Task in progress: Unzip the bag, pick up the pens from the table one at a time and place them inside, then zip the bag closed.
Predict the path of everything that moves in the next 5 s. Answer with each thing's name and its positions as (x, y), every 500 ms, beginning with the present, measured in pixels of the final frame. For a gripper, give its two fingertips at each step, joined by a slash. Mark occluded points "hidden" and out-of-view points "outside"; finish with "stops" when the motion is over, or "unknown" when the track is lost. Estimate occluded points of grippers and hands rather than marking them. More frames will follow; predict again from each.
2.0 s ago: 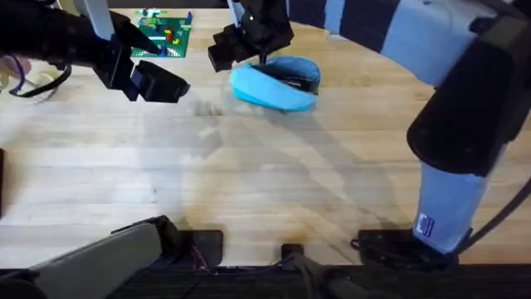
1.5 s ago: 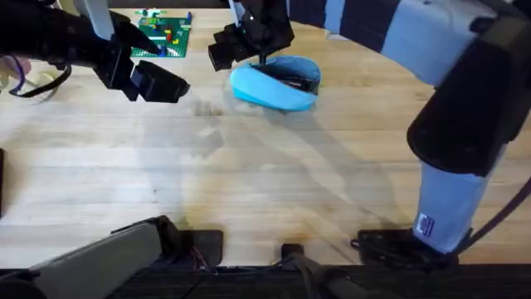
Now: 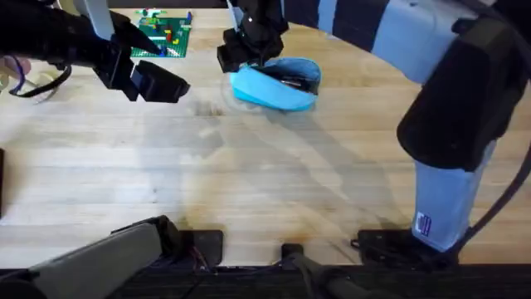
robot's left gripper: (161, 51)/(190, 80) (161, 51)/(190, 80) (161, 51)/(190, 80) (161, 51)/(190, 80) (162, 54)/(191, 83) (185, 55)/(203, 84) (197, 57)/(209, 86) (202, 41)/(214, 73) (224, 41)/(233, 71) (234, 49)/(241, 76) (238, 53)/(245, 78)
robot's right gripper: (237, 67)/(256, 61) (239, 66)/(253, 61) (243, 63)/(244, 62) (242, 59)/(242, 59) stops

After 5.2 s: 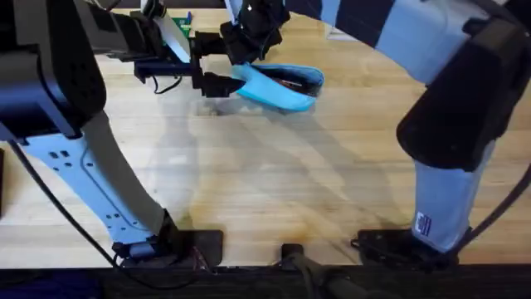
light blue zippered pencil bag: (278, 86) (278, 86) (279, 85) (281, 84) (284, 82) (284, 80) (286, 78) (287, 80) (287, 80) (288, 80) (292, 80)
robot's left gripper: (238, 53)/(245, 78) (239, 58)/(243, 72) (242, 64)/(242, 65) (244, 64)/(244, 65) (249, 65)/(249, 65) (251, 65)/(251, 65) (249, 64)/(249, 64) (248, 65)/(248, 65) (248, 67)/(248, 67) stops
robot's right gripper: (245, 59)/(245, 59) (245, 59)/(245, 59) (245, 59)/(245, 59) (251, 58)/(251, 58) (259, 60)/(259, 60) (265, 57)/(265, 57) (293, 48)/(293, 48) (315, 54)/(315, 54) (327, 56)/(327, 56) (332, 57)/(333, 57) (342, 60)/(343, 60)

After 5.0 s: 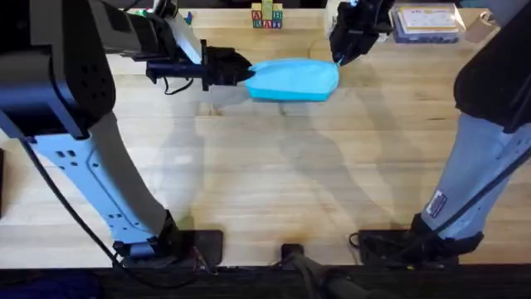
light blue zippered pencil bag: (292, 80) (294, 80) (281, 79) stops
robot's left gripper: (252, 68)/(252, 68) (253, 68)/(253, 68) (242, 67)/(242, 67) (242, 67)/(242, 67) (242, 67)/(242, 67) (242, 67)/(242, 67) (242, 67)/(242, 67) (241, 66)/(242, 69) (239, 54)/(245, 78) (229, 31)/(238, 62) (214, 42)/(228, 78)
robot's right gripper: (342, 60)/(343, 60) (347, 62)/(347, 62) (393, 70)/(393, 70) (397, 59)/(397, 59) (400, 44)/(400, 44) (369, 42)/(418, 35) (368, 75)/(413, 71) (357, 82)/(399, 79) stops

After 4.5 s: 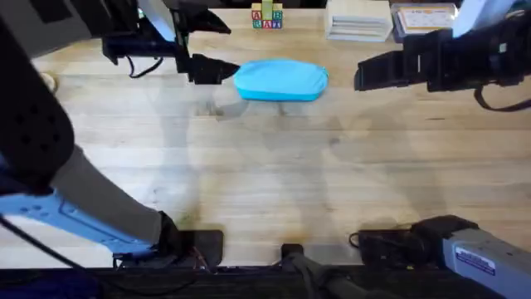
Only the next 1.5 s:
robot's left gripper: (229, 31)/(238, 62) (214, 42)/(228, 78) (198, 57)/(220, 93) (182, 68)/(214, 90)

